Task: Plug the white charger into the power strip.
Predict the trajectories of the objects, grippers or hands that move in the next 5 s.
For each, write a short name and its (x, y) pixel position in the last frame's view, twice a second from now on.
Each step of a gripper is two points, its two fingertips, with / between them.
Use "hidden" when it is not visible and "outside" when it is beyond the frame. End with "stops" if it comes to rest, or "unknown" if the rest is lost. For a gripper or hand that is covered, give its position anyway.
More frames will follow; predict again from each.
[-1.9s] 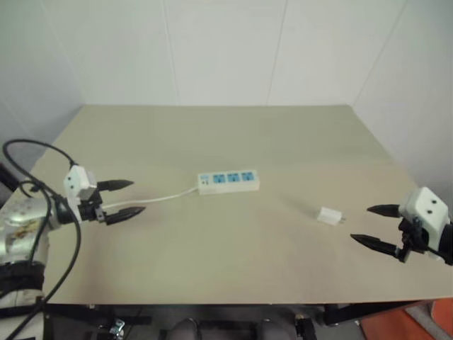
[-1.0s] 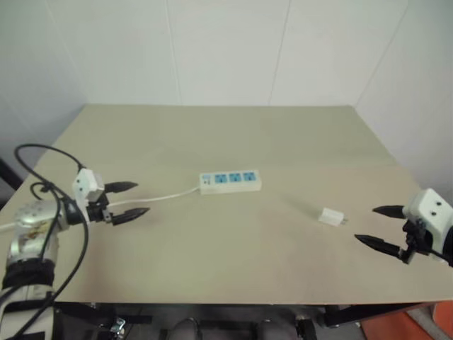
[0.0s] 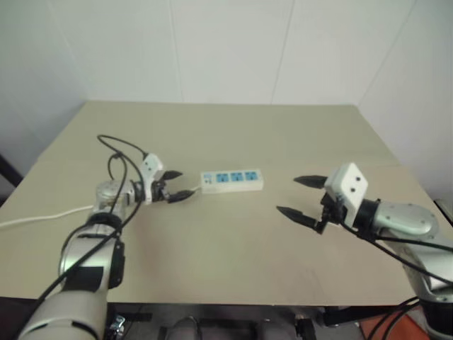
white power strip: (231, 181) (231, 181) (229, 179) (231, 190) (227, 201) (226, 203) (226, 203) (226, 203) (226, 203) (228, 201) (244, 219)
left gripper: (183, 174)/(195, 191) (191, 182)/(199, 193) (196, 187)/(199, 191) (196, 197)/(198, 201) (193, 209)/(195, 214) (191, 208)/(200, 234) (187, 177)/(194, 202) (196, 189)/(205, 211) (201, 195)/(210, 217) (203, 194)/(212, 214) (217, 205)/(221, 229)
right gripper: (294, 179)/(276, 207) (298, 181)/(279, 207) (298, 182)/(277, 207) (293, 188)/(273, 211) (286, 191)/(267, 215) (284, 193)/(265, 215) (284, 195)/(266, 219) (289, 198)/(271, 221) (293, 198)/(274, 222) (294, 199)/(274, 222) (318, 189)/(303, 216)

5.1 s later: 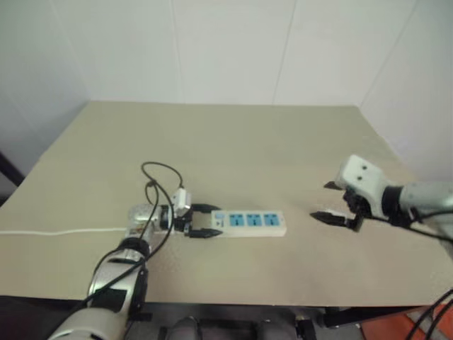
white charger: (331, 217) (331, 217) (331, 217) (305, 199) (279, 181) (256, 187) (236, 206) (234, 209) (232, 212) (234, 214) (236, 216)
left gripper: (220, 208)/(223, 232) (226, 211)/(226, 237) (222, 212)/(224, 237) (221, 212)/(223, 238) (220, 213)/(221, 238) stops
right gripper: (323, 186)/(310, 214) (319, 194)/(319, 220) (322, 200)/(321, 223) (299, 185)/(296, 203) (276, 170)/(272, 182) (255, 178)/(249, 188) (234, 197)/(229, 208) (234, 200)/(229, 210) (231, 203)/(227, 214) (234, 204)/(229, 215) (236, 206)/(231, 218)

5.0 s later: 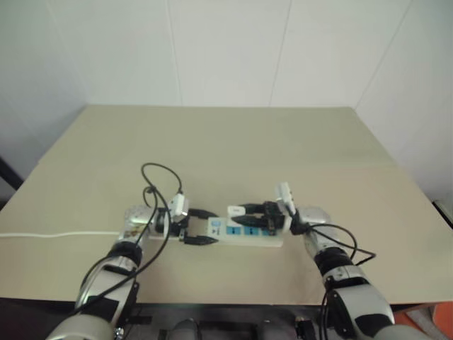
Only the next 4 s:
left gripper: (219, 216)/(219, 241) (217, 217)/(218, 241) (216, 217)/(216, 241) (215, 218)/(215, 241) (217, 219)/(217, 243) (206, 213)/(204, 242) (174, 205)/(171, 236) (162, 208)/(159, 238) (166, 207)/(165, 237)
right gripper: (236, 206)/(231, 218) (234, 208)/(228, 220) (232, 209)/(226, 221) (233, 205)/(229, 223) (241, 204)/(239, 229) (262, 205)/(262, 234) (294, 197)/(293, 228) (319, 205)/(319, 237) (322, 208)/(321, 239)

